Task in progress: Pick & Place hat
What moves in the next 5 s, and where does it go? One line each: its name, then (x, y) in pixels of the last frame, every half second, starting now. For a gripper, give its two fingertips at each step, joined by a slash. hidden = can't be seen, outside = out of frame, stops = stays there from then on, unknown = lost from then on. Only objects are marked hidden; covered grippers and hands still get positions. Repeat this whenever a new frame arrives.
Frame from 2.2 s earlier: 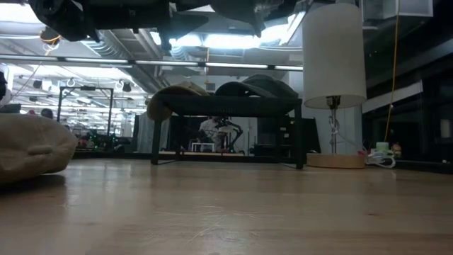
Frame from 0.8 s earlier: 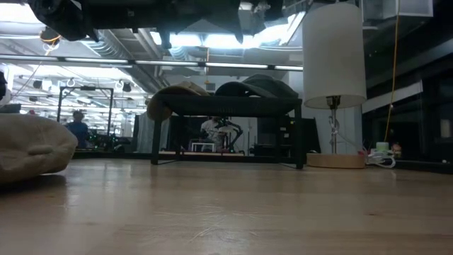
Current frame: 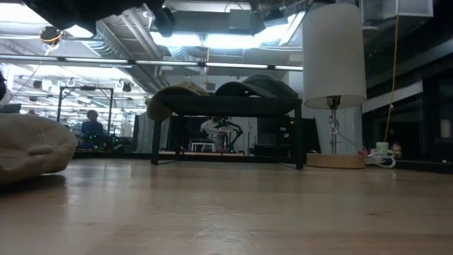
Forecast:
robot's right gripper: outside outside outside/(268, 4) (284, 12)/(284, 10) outside outside (301, 7)/(302, 12) outside outside outside outside

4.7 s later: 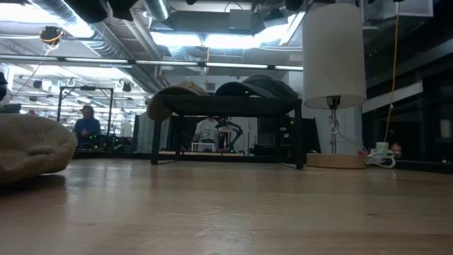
dark green cap: hidden hidden hidden hidden hidden hidden (273, 1) (258, 2) (255, 7) (255, 14) (255, 20)
robot's right gripper: outside outside outside outside outside outside outside outside outside (263, 22)/(263, 23) (264, 12)/(264, 13)

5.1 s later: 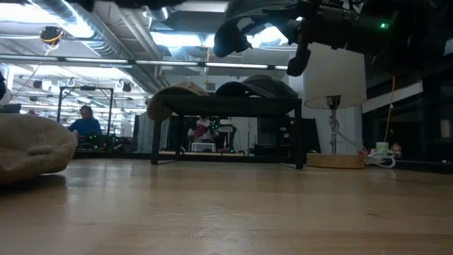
dark green cap: (255, 21) (255, 21) (255, 21) (256, 20) (251, 30) (246, 35) (241, 35) (241, 43) (246, 49) (249, 60) (255, 79)
robot's left gripper: outside (222, 8)/(222, 12) (223, 21)/(224, 29) (226, 19)/(227, 28) (225, 20)/(226, 22) (222, 23)/(222, 24) (215, 13)/(215, 14) (216, 30)/(216, 30) (224, 37)/(224, 37) (228, 41)/(228, 41) (235, 67)/(235, 69)
robot's right gripper: (264, 12)/(264, 13) (264, 12)/(264, 13) (264, 11)/(264, 12) (264, 10)/(264, 11) (264, 9)/(264, 11) (262, 9)/(260, 19) (258, 16)/(255, 28) (319, 47)/(312, 55) (335, 69)/(327, 75) stops

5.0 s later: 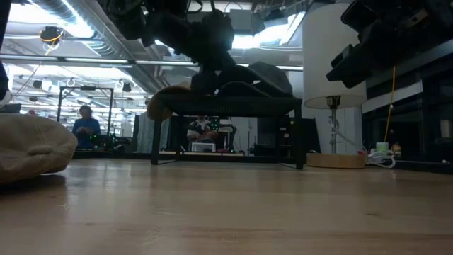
beige cap: (25, 147) (25, 147) (25, 147) (25, 147) (25, 147) (25, 147) (25, 147) (25, 147) (48, 137) (78, 125) (107, 112)
robot's left gripper: (235, 67)/(235, 69) (235, 71)/(235, 78) (233, 66)/(235, 77) (233, 64)/(236, 76) (226, 57)/(229, 66) (201, 22)/(197, 13) outside (48, 78)/(10, 61) (49, 174)/(20, 185) (53, 176)/(48, 178) (158, 60)/(157, 59)
robot's right gripper: (336, 71)/(329, 77) (338, 73)/(331, 79) (338, 73)/(331, 79) (340, 76)/(333, 82) (339, 75)/(332, 81) (349, 46)/(339, 54) (360, 17)/(345, 26) (358, 35)/(344, 43) (346, 39)/(334, 46) (346, 39)/(334, 47) (338, 21)/(325, 30)

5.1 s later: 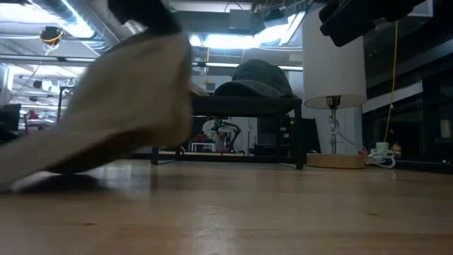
beige cap: (113, 110) (186, 80) (245, 58) (247, 60) (241, 43) (236, 26) (221, 20) (194, 30) (176, 44) (191, 47) (187, 65)
robot's left gripper: (175, 38)/(175, 36) outside outside outside outside outside outside outside (174, 11)/(176, 11) (189, 19)/(190, 18) (181, 37)/(183, 36)
robot's right gripper: (338, 21)/(325, 30) (328, 3)/(316, 13) (300, 5)/(288, 13) (251, 44)/(249, 47) (301, 8)/(296, 16) (324, 2)/(318, 12) stops

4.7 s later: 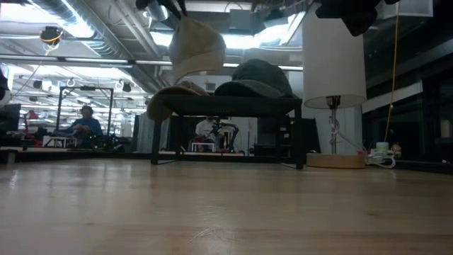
beige cap: (197, 48) (180, 76) (176, 85) (171, 87) (174, 87) (179, 85) (184, 83) stops
tan brown cap: (177, 98) (175, 101) (171, 106) (167, 108) (170, 109) stops
robot's left gripper: (185, 22)/(187, 21) (180, 52)/(184, 51) (181, 73)/(186, 73) (184, 101)/(194, 103) (202, 105)/(202, 105) (206, 73)/(206, 73) (195, 71)/(197, 70) (193, 70)/(201, 69) (189, 33)/(198, 31) (153, 11)/(159, 9) (124, 56)/(125, 63)

